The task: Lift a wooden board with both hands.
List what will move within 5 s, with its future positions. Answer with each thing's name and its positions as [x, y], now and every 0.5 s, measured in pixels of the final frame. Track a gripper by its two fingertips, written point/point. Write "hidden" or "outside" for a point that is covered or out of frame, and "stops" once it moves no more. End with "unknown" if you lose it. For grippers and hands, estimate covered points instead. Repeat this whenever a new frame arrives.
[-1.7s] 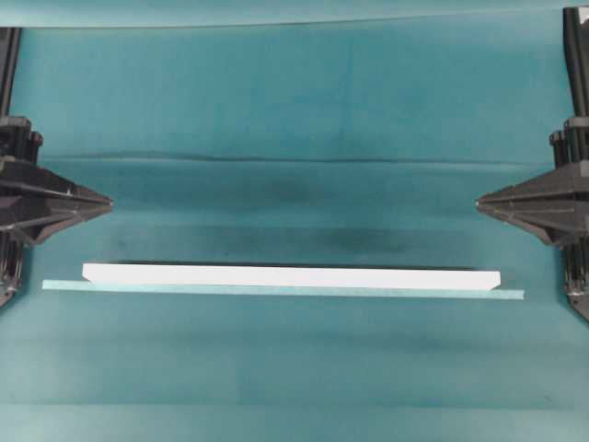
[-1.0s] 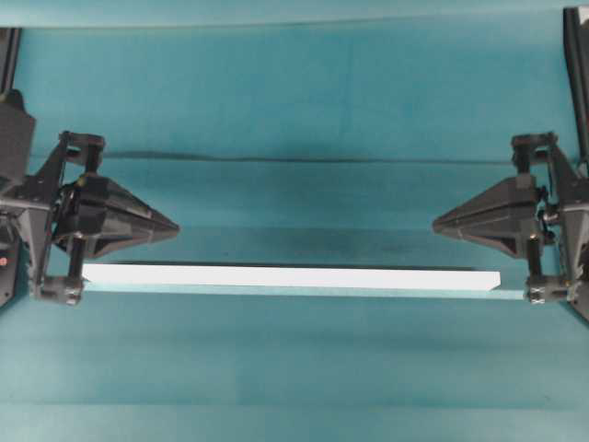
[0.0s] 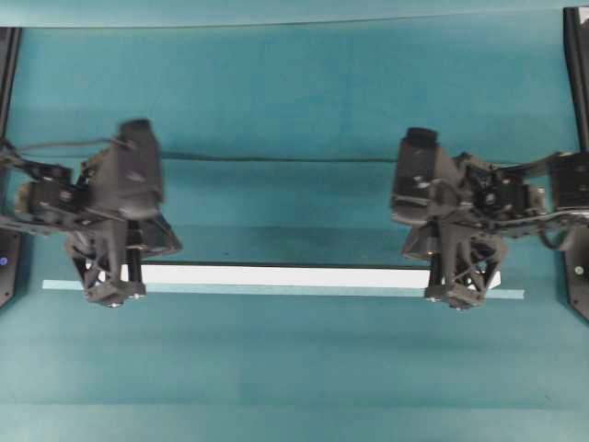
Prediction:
long white board: [291, 277] [291, 277] [291, 277] [291, 277] [291, 277] [291, 277] [291, 277] [291, 276] [292, 272] [294, 255] [293, 237]
left gripper: [180, 244]/[180, 249] [177, 241]/[180, 266] [174, 239]/[179, 282] [175, 241]/[180, 292] [180, 246]/[182, 296] [180, 250]/[182, 297] [180, 260]/[181, 290] [180, 264]/[180, 284] [178, 260]/[178, 280] [166, 244]/[166, 267] [153, 224]/[153, 250]
right gripper: [402, 251]/[402, 255] [402, 246]/[399, 270] [401, 241]/[395, 284] [400, 244]/[394, 295] [397, 252]/[395, 302] [395, 255]/[393, 300] [394, 264]/[393, 292] [394, 268]/[393, 287] [396, 264]/[395, 284] [407, 245]/[406, 267] [419, 227]/[418, 253]

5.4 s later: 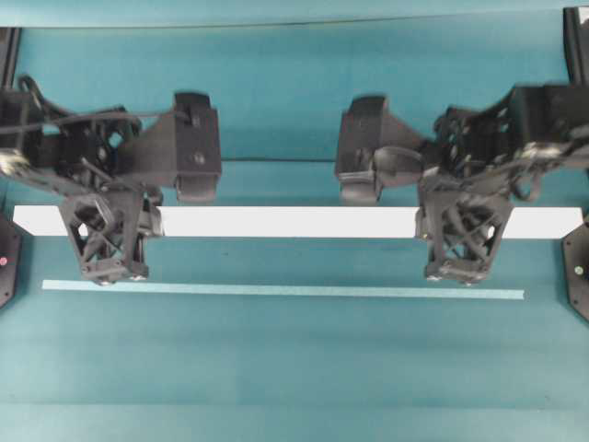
long white board: [297, 222] [295, 200] [295, 188] [296, 197] [297, 220] [297, 237] [297, 249] [296, 261] [294, 268] [292, 274] [291, 277]
left gripper: [145, 208]/[145, 236] [129, 183]/[129, 215] [121, 171]/[121, 206] [131, 180]/[131, 213] [155, 208]/[155, 235] [171, 226]/[171, 250] [181, 239]/[181, 260] [186, 249]/[186, 269] [187, 256]/[187, 275] [187, 262]/[187, 281] [186, 265]/[186, 285]
right gripper: [430, 209]/[429, 238] [448, 185]/[447, 217] [456, 172]/[455, 207] [447, 182]/[446, 215] [426, 208]/[425, 235] [411, 226]/[410, 249] [401, 239]/[400, 260] [395, 255]/[394, 274] [392, 262]/[391, 281] [390, 266]/[389, 285] [388, 269]/[387, 287]

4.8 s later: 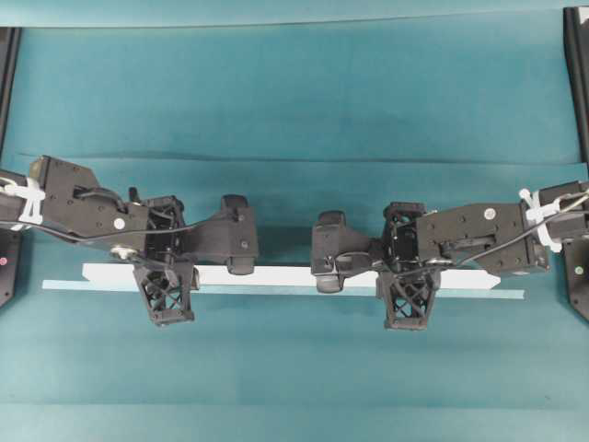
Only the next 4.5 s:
left gripper: [187, 265]/[187, 285] [185, 266]/[185, 285] [183, 258]/[184, 287] [182, 238]/[187, 293] [170, 226]/[173, 281] [158, 214]/[159, 269] [152, 201]/[151, 259] [148, 186]/[145, 249] [138, 172]/[133, 240] [134, 167]/[129, 233]
right gripper: [388, 269]/[387, 287] [388, 269]/[387, 287] [388, 265]/[387, 292] [388, 254]/[386, 305] [395, 235]/[391, 290] [401, 216]/[397, 274] [419, 199]/[418, 261] [441, 182]/[442, 248] [470, 156]/[470, 225] [479, 151]/[481, 221]

